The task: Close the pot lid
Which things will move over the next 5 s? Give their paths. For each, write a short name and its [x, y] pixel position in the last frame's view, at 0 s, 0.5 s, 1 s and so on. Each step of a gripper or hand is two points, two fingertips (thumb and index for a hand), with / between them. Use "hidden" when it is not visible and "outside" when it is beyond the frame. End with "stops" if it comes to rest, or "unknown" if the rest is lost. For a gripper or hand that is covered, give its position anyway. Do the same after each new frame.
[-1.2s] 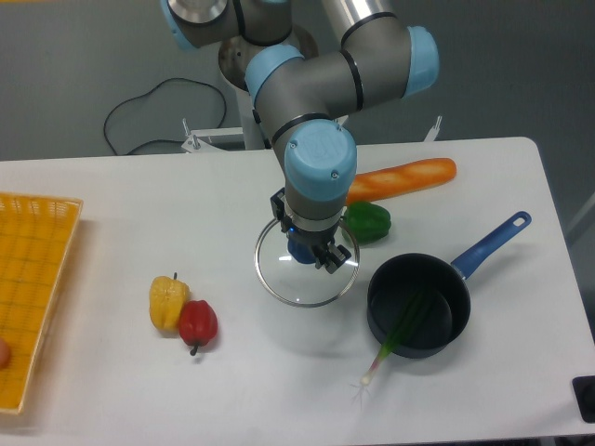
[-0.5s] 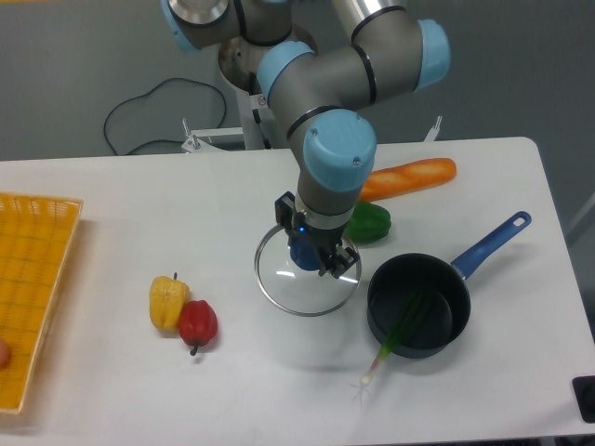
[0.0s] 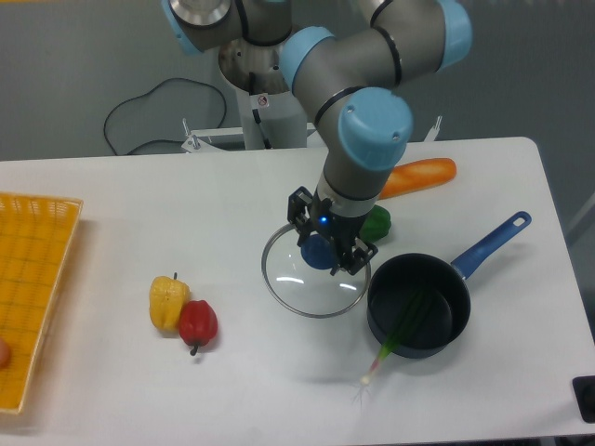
glass lid with blue knob: [316, 269] [337, 274] [360, 282] [383, 290] [395, 295] [403, 300] [405, 300] [406, 300] [407, 302] [409, 304] [414, 306]
gripper: [328, 266]/[308, 249] [350, 270]/[329, 253] [374, 272]/[353, 255] [398, 282]/[375, 266] [415, 294]/[393, 279] [417, 296]/[395, 281] [419, 296]/[396, 281] [422, 295]/[399, 279] [422, 297]/[400, 281] [423, 299]/[401, 283] [432, 303]/[409, 287]

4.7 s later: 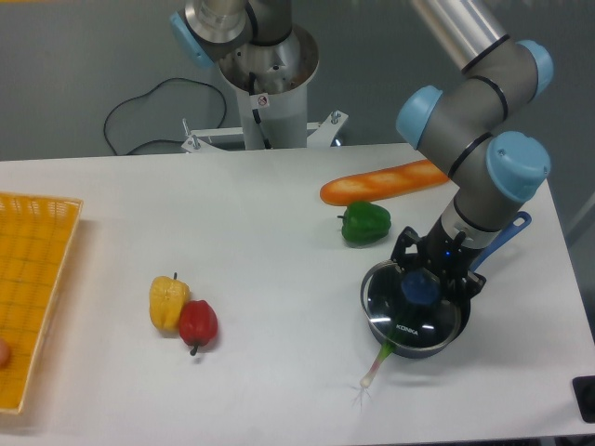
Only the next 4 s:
green onion: [397, 337] [403, 345] [400, 348] [398, 349] [398, 349] [398, 349] [398, 349] [396, 348] [398, 342]
human hand: outside outside outside outside outside outside [363, 417]/[390, 410] [378, 356]/[393, 339] [381, 355]/[396, 337]
gripper: [424, 300]/[402, 284] [432, 303]/[409, 287] [439, 306]/[403, 280] [447, 307]/[402, 276] [455, 291]/[407, 260] [470, 250]/[423, 219] [475, 210]/[437, 173] [453, 195]/[418, 158] [438, 165]/[403, 127]

